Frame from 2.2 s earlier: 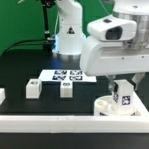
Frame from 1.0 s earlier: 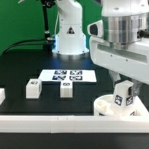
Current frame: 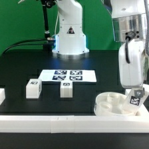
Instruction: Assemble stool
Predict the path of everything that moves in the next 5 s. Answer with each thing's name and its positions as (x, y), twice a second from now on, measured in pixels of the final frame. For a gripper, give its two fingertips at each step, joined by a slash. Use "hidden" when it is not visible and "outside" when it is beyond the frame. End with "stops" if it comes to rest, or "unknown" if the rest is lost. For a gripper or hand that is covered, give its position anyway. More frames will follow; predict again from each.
round white stool seat: (115, 107) (113, 108) (112, 109) (112, 109) (108, 109) (106, 109) (106, 109) (106, 109) (106, 109) (112, 109) (114, 108)
white tagged stool leg: (135, 100) (132, 99) (130, 98) (129, 99) (120, 100) (115, 101) (115, 101) (115, 101) (115, 101) (112, 102) (105, 100)
gripper: (142, 89)/(140, 95) (144, 88)/(141, 97) (143, 81)/outside (140, 83)/outside (133, 85)/outside (130, 86)/outside (116, 80)/(146, 77) (95, 93)/(123, 89) (100, 99)/(123, 96) (104, 97)/(120, 97) (102, 95)/(113, 99)

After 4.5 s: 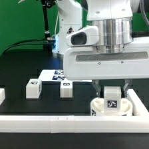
white tagged stool leg: (112, 102) (105, 100) stops
gripper: (104, 97)/(120, 97) (102, 95)/(113, 99) (99, 94)/(112, 99) (82, 74)/(104, 78) (82, 76)/(104, 80) (61, 75)/(87, 76) (55, 79)/(84, 78) (46, 82)/(72, 81) (50, 85)/(75, 83) (58, 83)/(81, 80) (51, 85)/(75, 83)

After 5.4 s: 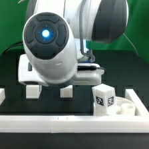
white tagged stool leg: (66, 88) (66, 88) hidden hidden hidden hidden (78, 63) (93, 64) (114, 64) (130, 67) (140, 70)
gripper: (52, 85)/(75, 84) (50, 85)/(72, 85) (55, 89)/(78, 90) (57, 90)/(75, 90) (60, 90)/(71, 90) (61, 72)/(73, 72) (64, 67)/(77, 67) (92, 54)/(107, 54) (102, 55)/(118, 55) (122, 52)/(138, 51) (136, 55)/outside

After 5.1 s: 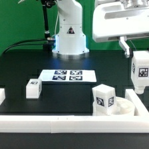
white tagged stool leg: (142, 71) (141, 71) (134, 82) (129, 86) (131, 90) (130, 90) (129, 91) stops
gripper: (135, 55)/outside (133, 56)/(148, 55) (126, 68)/(140, 67) (122, 71)/(137, 70) (124, 76)/(138, 75) (124, 76)/(138, 76) (117, 76)/(144, 76) (117, 76)/(144, 76) (113, 75)/(142, 73) (116, 77)/(144, 76) (112, 77)/(140, 77)

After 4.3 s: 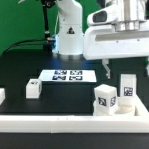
round white stool seat: (114, 109) (114, 109) (114, 109) (111, 108) (107, 109) (110, 109) (113, 109) (115, 109) stops
white tagged stool leg: (106, 100) (106, 100) (106, 100) (104, 100) (99, 100) (97, 98) (99, 98) (102, 98) stops
white tagged stool leg: (128, 92) (128, 92) (128, 92) (125, 91) (122, 92) (126, 95) (130, 96) (132, 96) stops
gripper: (114, 77)/(143, 76) (114, 76)/(142, 75) (111, 83)/(139, 84) (118, 83)/(132, 84) (119, 84)/(131, 88) (126, 87)/(130, 92) (131, 86)/(128, 92) (136, 88)/(129, 94) (134, 76)/(137, 82) (130, 76)/(147, 79) (122, 77)/outside

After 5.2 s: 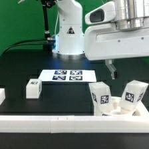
white tagged stool leg: (102, 98) (102, 98) (102, 98) (102, 98) (105, 99) (108, 100) (105, 99) (103, 99) (102, 98) (101, 97) (99, 97)
white tagged stool leg: (133, 97) (133, 97) (133, 97) (133, 97) (134, 96) (134, 95) (131, 97) (127, 97) (126, 97) (124, 97) (122, 97)
gripper: (120, 78)/outside (124, 84)/outside (125, 88)/(146, 82) (129, 89)/(147, 82) (127, 92)/(146, 86) (129, 90)/(142, 88) (124, 90)/(139, 91) (121, 89)/(133, 93) (122, 88)/(129, 93) (127, 89)/(123, 93) (129, 84)/(131, 92)

